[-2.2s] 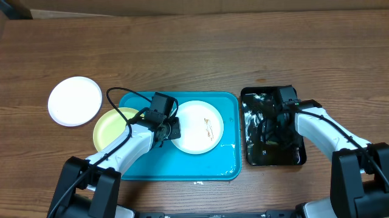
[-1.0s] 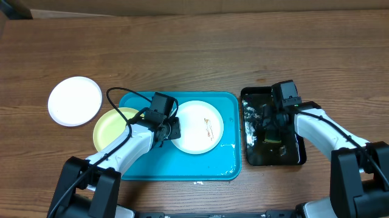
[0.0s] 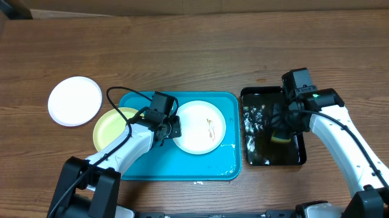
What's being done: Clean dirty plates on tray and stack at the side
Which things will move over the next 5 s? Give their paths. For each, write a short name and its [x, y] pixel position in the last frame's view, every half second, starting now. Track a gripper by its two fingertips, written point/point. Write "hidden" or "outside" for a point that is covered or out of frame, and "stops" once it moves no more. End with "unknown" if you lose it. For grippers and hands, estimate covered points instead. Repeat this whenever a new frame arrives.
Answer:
yellow-green sponge: [281, 136] [279, 136] [277, 136] [245, 123] [227, 122] [214, 121] [213, 121] [211, 121] [211, 122] [209, 123] [208, 119]
robot's right gripper: [280, 123]/[281, 123] [279, 122]/[280, 122] [271, 122]/[272, 122] [236, 116]/[236, 116] [219, 115]/[220, 115] [216, 116]/[217, 116] [213, 115]/[214, 115] [212, 122]/[219, 118] [218, 121]/[218, 121] [213, 126]/[213, 126] [205, 123]/[205, 123]

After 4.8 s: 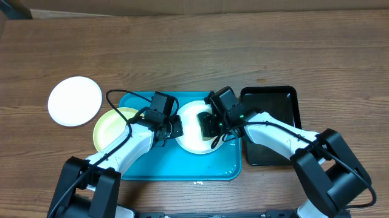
white plate: [201, 127] [202, 127] [202, 127] [201, 127] [202, 125] [202, 125] [199, 120] [193, 112] [188, 107] [190, 100] [119, 94]
yellow-green sponge: [206, 125] [211, 110] [213, 126] [201, 135] [226, 120] [258, 132] [268, 147] stops
robot's left gripper: [175, 128]/[175, 128] [175, 128]/[175, 128] [175, 128]/[175, 128] [174, 128]/[175, 128] [175, 128]/[175, 128] [174, 128]/[174, 128] [170, 114]/[170, 114] [170, 109]/[171, 109] [169, 110]/[169, 110] [170, 110]/[170, 110] [103, 97]/[103, 97]
robot's right gripper: [206, 126]/[206, 126] [212, 111]/[212, 111] [216, 127]/[216, 127] [201, 137]/[201, 137] [222, 105]/[222, 105] [268, 128]/[268, 128] [270, 140]/[274, 141] [259, 140]/[287, 145] stops

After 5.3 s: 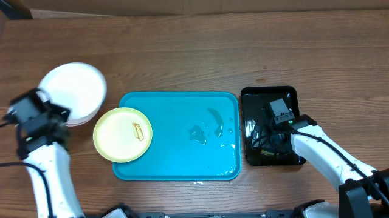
white plate: [72, 91] [61, 102] [69, 99] [74, 101] stops
yellow plate: [123, 134] [123, 134] [123, 134] [123, 134] [123, 134] [123, 134] [123, 134] [123, 134] [123, 135] [136, 134] [142, 133]
robot's left gripper: [52, 117]/[52, 117] [45, 123]/[46, 122] [53, 119]/[54, 117] [79, 126]/[84, 109] [85, 130]/[92, 117] [92, 132]/[108, 123] [93, 136]/[109, 128] [94, 138]/[112, 129] [92, 137]/[111, 128] [103, 136]/[119, 128] [134, 131]/[150, 127]

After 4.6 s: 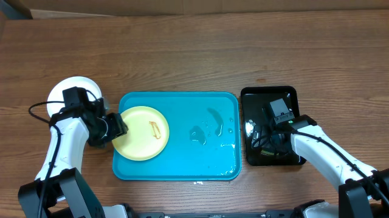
yellow plate: [140, 133] [142, 133] [144, 133] [146, 133] [148, 133] [150, 132] [160, 128] [171, 124] stops
robot's left gripper: [111, 135]/[127, 128] [141, 131]/[157, 128] [136, 120]/[145, 118] [112, 126]/[128, 122] [115, 138]/[132, 132] [126, 145]/[142, 140] [141, 142]/[156, 137] [145, 136]/[161, 131] [142, 133]/[154, 130] [145, 131]/[151, 130] [148, 130]/[149, 130]

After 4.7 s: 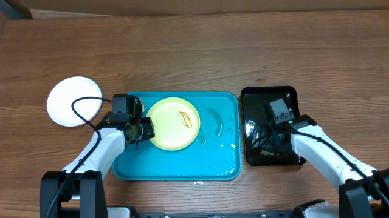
yellow-green sponge: [268, 150] [268, 149] [269, 148] [269, 147] [269, 148] [267, 146] [271, 141] [275, 140] [255, 114] [230, 104] [207, 108]
robot's right gripper: [259, 140]/[287, 144] [253, 122]/[280, 127] [255, 134]/[283, 139] [264, 135]/[277, 138] [273, 145]/[274, 145] [267, 132]/[275, 133] [274, 125]/[274, 125] [275, 128]/[276, 128] [257, 100]/[257, 100] [206, 108]/[206, 108] [184, 105]/[184, 105]

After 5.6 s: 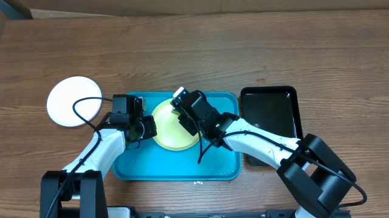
yellow-green sponge: [181, 114] [181, 115] [182, 117] [183, 119] [186, 118] [189, 118] [189, 119] [181, 122] [179, 103] [236, 119] [280, 138]
robot's left gripper: [152, 128]/[152, 128] [152, 128]/[152, 128] [152, 128]/[153, 127] [152, 128]/[152, 128] [152, 128]/[152, 128] [152, 128]/[152, 128] [152, 128]/[152, 128] [151, 128]/[152, 128] [152, 128]/[152, 128] [152, 128]/[152, 128] [145, 118]/[146, 118]
robot's right gripper: [184, 114]/[192, 106] [183, 114]/[189, 107] [192, 112]/[192, 112] [188, 119]/[188, 119] [178, 119]/[178, 119] [192, 117]/[192, 117] [194, 121]/[194, 120] [182, 123]/[182, 123] [178, 98]/[178, 98] [255, 117]/[255, 117] [283, 129]/[283, 129]

